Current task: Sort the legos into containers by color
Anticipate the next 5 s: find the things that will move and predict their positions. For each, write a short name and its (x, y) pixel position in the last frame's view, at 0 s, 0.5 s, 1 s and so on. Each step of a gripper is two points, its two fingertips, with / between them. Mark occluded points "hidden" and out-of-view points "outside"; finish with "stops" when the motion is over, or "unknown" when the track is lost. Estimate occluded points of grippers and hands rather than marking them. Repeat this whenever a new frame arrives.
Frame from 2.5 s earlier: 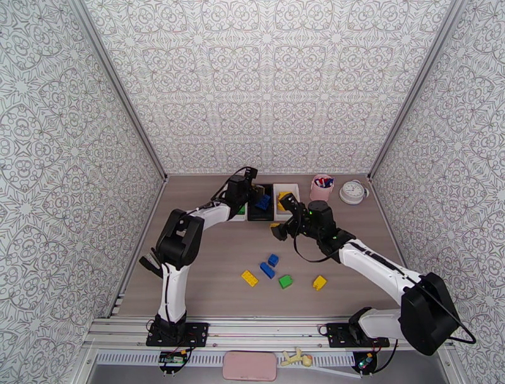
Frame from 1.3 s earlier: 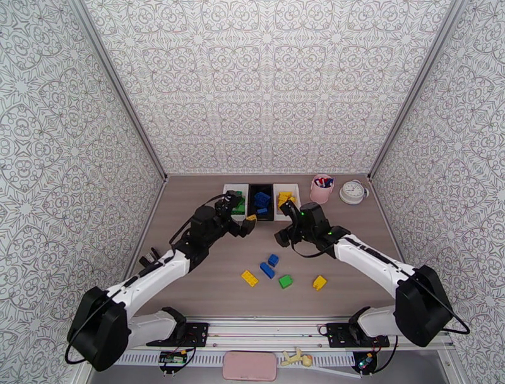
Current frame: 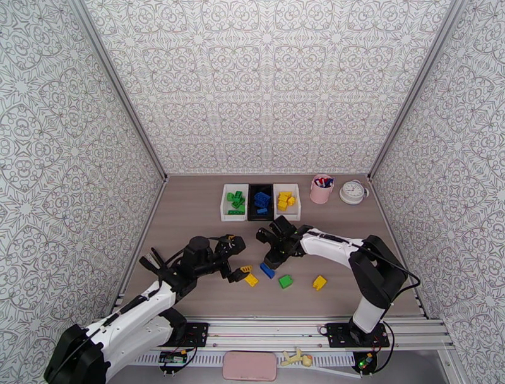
left gripper: (234, 236)/(251, 269) (234, 237)/(251, 269) (234, 235)/(252, 267) (232, 232)/(252, 262) (231, 232)/(252, 261) (234, 237)/(251, 269) (240, 245)/(257, 270) (243, 256)/(259, 274) (245, 265)/(257, 279) (248, 273)/(255, 283) (248, 271)/(255, 280)
right gripper: (268, 262)/(277, 257) (269, 257)/(278, 251) (266, 229)/(274, 223) (258, 203)/(266, 198) (252, 197)/(261, 191) (255, 203)/(268, 194) (264, 212)/(284, 200) (273, 217)/(295, 204) (277, 218)/(299, 206) stops

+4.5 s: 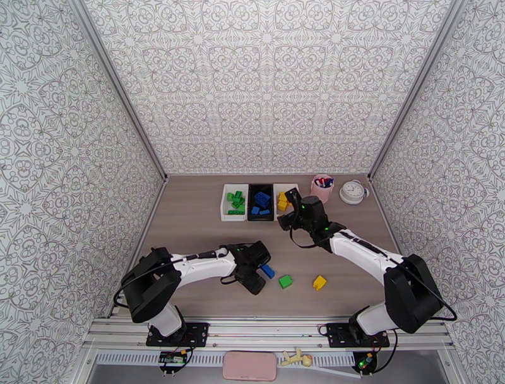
long yellow lego brick: hidden hidden hidden hidden hidden (287, 196) (288, 205) stops
left gripper: (248, 273)/(255, 283) (248, 271)/(255, 281) (256, 249)/(266, 257) (266, 229)/(276, 236) (276, 208)/(285, 215) (282, 192)/(292, 199) (273, 192)/(290, 204) (259, 205)/(279, 224) (242, 228)/(263, 253) (238, 235)/(256, 265) (236, 240)/(253, 273)
right gripper: (278, 219)/(301, 206) (279, 220)/(302, 207) (286, 216)/(311, 205) (291, 217)/(318, 209) (296, 217)/(325, 212) (301, 218)/(331, 215) (302, 220)/(332, 217) (297, 226)/(327, 220) (281, 244)/(305, 231) (267, 261)/(285, 251) (260, 264)/(274, 256)

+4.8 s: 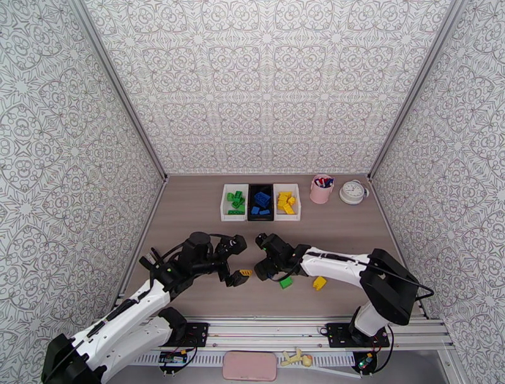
long blue lego brick: hidden hidden hidden (272, 208) (267, 196) hidden (253, 201) stops
left gripper: (236, 239)/(252, 273) (236, 241)/(255, 275) (237, 244)/(257, 277) (238, 247)/(260, 279) (231, 243)/(258, 270) (235, 246)/(260, 274) (249, 255)/(270, 286) (267, 263)/(283, 297) (278, 262)/(292, 293) (284, 262)/(294, 288) (285, 270)/(290, 286)
right gripper: (259, 272)/(274, 263) (262, 252)/(275, 244) (266, 231)/(276, 226) (269, 211)/(278, 207) (260, 198)/(268, 194) (255, 194)/(269, 190) (265, 197)/(290, 192) (284, 210)/(311, 205) (296, 218)/(324, 215) (303, 220)/(332, 218) (307, 220)/(337, 219)

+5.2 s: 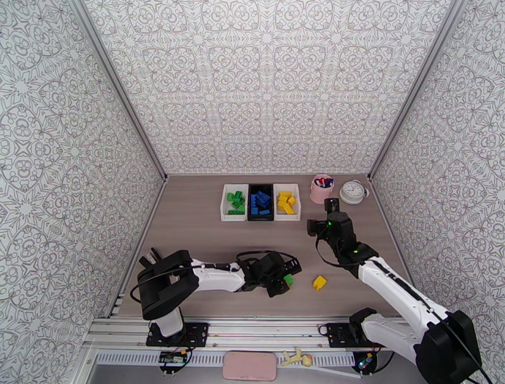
green lego brick: (286, 280) (280, 260) (246, 226) hidden hidden hidden hidden (233, 209) stops
left gripper: (285, 273)/(289, 285) (278, 254)/(283, 265) (241, 223)/(251, 230) (229, 204)/(241, 207) (229, 201)/(247, 207) (230, 201)/(256, 212) (244, 221)/(264, 245) (255, 237)/(269, 270) (256, 238)/(268, 272) (257, 239)/(267, 274) (252, 237)/(266, 271)
right gripper: (309, 220)/(339, 220) (307, 221)/(338, 220) (295, 227)/(324, 220) (277, 236)/(304, 221) (284, 238)/(314, 228) (299, 239)/(332, 235) (306, 259)/(334, 263) (309, 270)/(331, 278) (307, 261)/(324, 267) (305, 252)/(317, 256) (293, 222)/(304, 225)

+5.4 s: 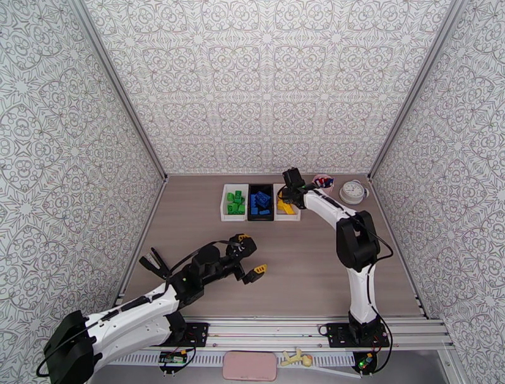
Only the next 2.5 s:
left gripper: (248, 235)/(266, 268) (212, 230)/(239, 247) (180, 225)/(214, 229) (175, 224)/(206, 226) (169, 221)/(200, 221) (168, 220)/(200, 219)
right gripper: (282, 196)/(293, 198) (302, 204)/(325, 205) (322, 213)/(356, 213) (331, 220)/(364, 221) stops

